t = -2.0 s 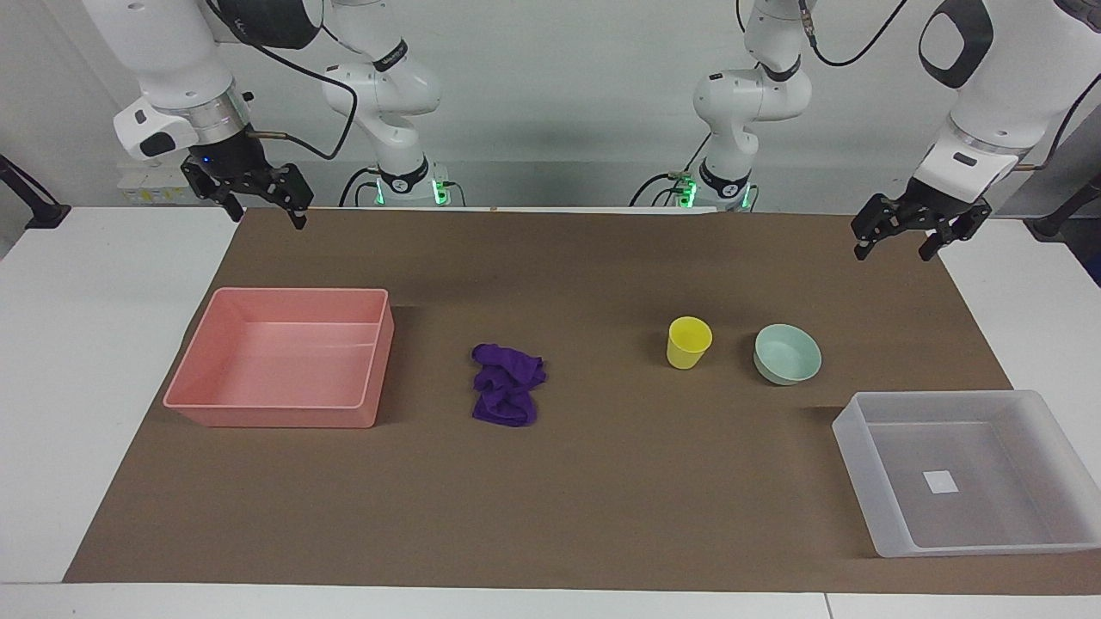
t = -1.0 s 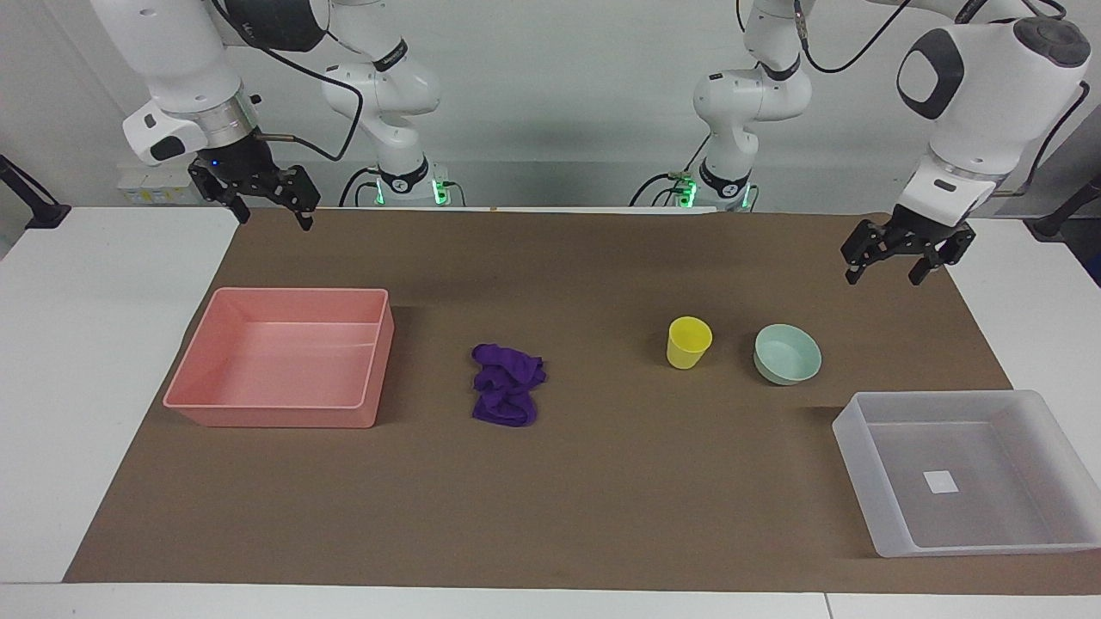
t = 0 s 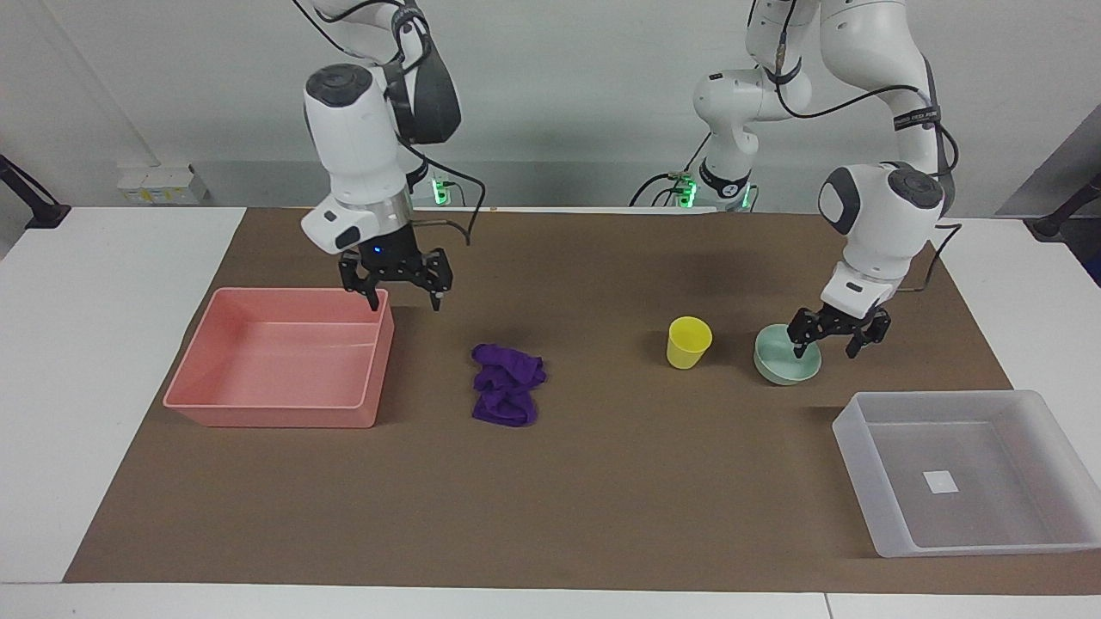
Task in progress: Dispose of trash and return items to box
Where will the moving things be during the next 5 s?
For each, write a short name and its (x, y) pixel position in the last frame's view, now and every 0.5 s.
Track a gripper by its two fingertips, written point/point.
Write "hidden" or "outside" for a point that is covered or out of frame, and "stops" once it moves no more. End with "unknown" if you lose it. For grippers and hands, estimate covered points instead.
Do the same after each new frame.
purple cloth: (507, 383) (507, 383) (507, 386) (507, 389) (500, 370) (444, 323) (319, 316) (286, 342) (298, 362) stops
pale green bowl: (786, 354) (786, 354) (787, 366) (818, 364) (903, 388) (980, 446) (958, 474) (935, 475) stops
robot's left gripper: (801, 356)/(849, 356) (792, 371)/(835, 370) (812, 374)/(816, 374) (845, 361)/(847, 361) (942, 378)/(943, 378) (1019, 437)/(1021, 437) (991, 467)/(993, 467) (964, 467)/(965, 466) (953, 462)/(992, 454) (874, 389)/(930, 387) (767, 341)/(821, 347)
robot's right gripper: (376, 306)/(432, 306) (455, 373)/(506, 369) (473, 393)/(520, 388) (486, 393)/(508, 392) (495, 372)/(501, 372) (435, 313)/(442, 313) (305, 308)/(312, 309) (268, 339)/(275, 340) (284, 360)/(295, 361) (265, 347)/(313, 351) (294, 313)/(345, 319)

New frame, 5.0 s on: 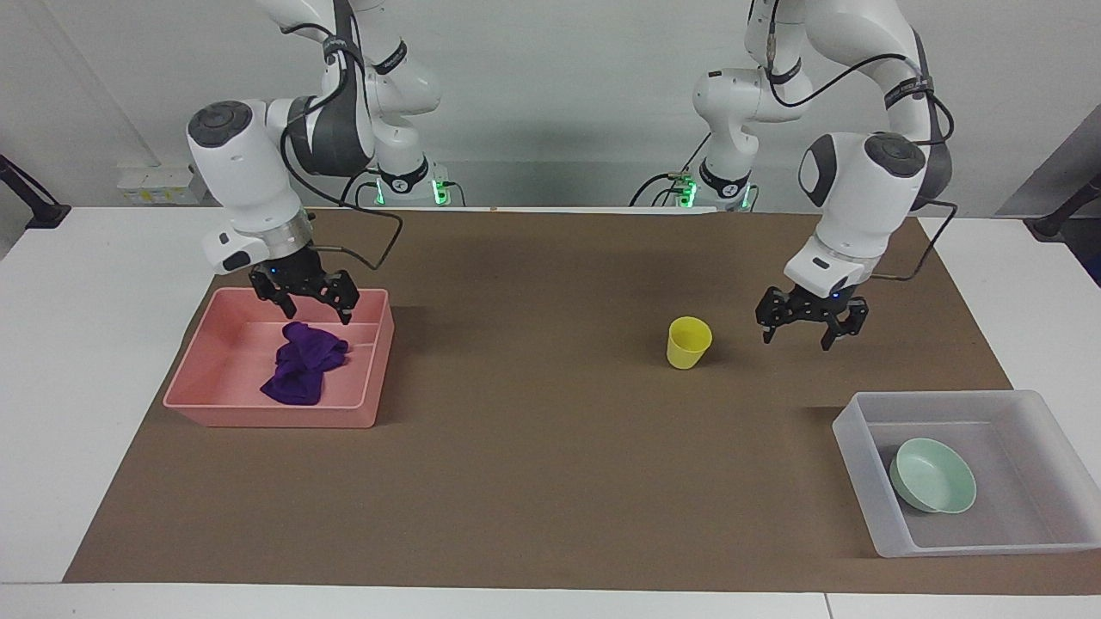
yellow cup: (688, 342) (688, 342) (688, 346) (721, 353) (812, 379) (914, 421) (954, 458) (950, 470) stops
robot's left gripper: (771, 341)/(825, 347) (700, 341)/(749, 351) (702, 357)/(712, 360) (723, 357)/(727, 358) (838, 381)/(842, 381) (945, 416)/(948, 415) (987, 457)/(990, 456) (960, 464)/(966, 462) (943, 457)/(992, 449) (896, 396)/(959, 401) (847, 324)/(909, 333)
robot's right gripper: (295, 316)/(346, 322) (281, 253)/(338, 259) (255, 214)/(314, 223) stops

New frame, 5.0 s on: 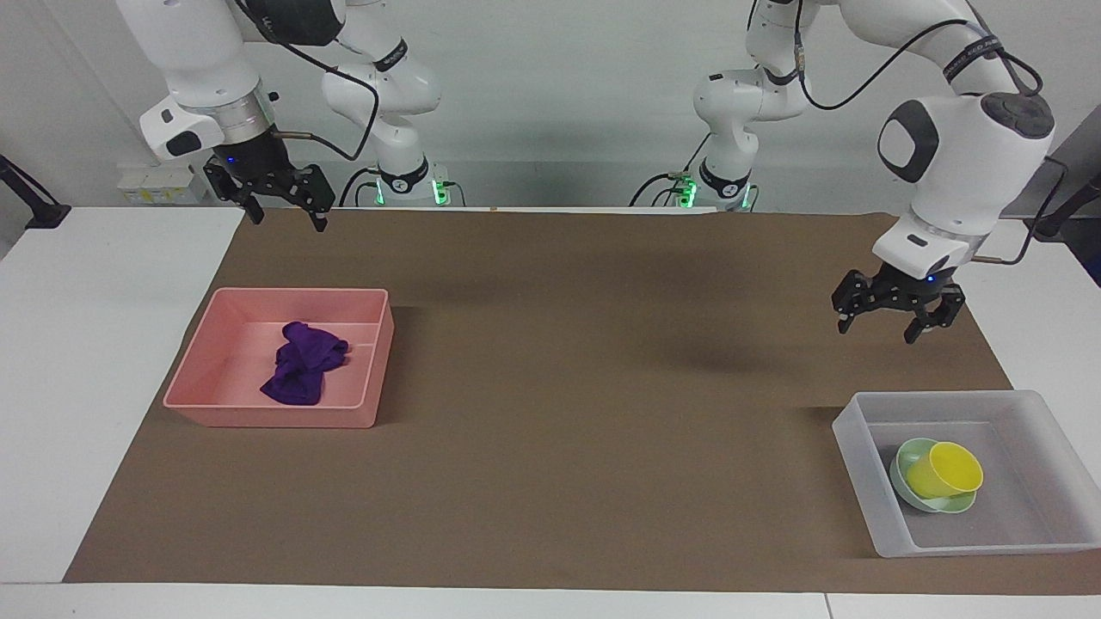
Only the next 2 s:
robot's left gripper: (847, 329)/(908, 337) (855, 273)/(918, 280) (862, 262)/(924, 264) (852, 264)/(913, 265) (853, 263)/(914, 264)

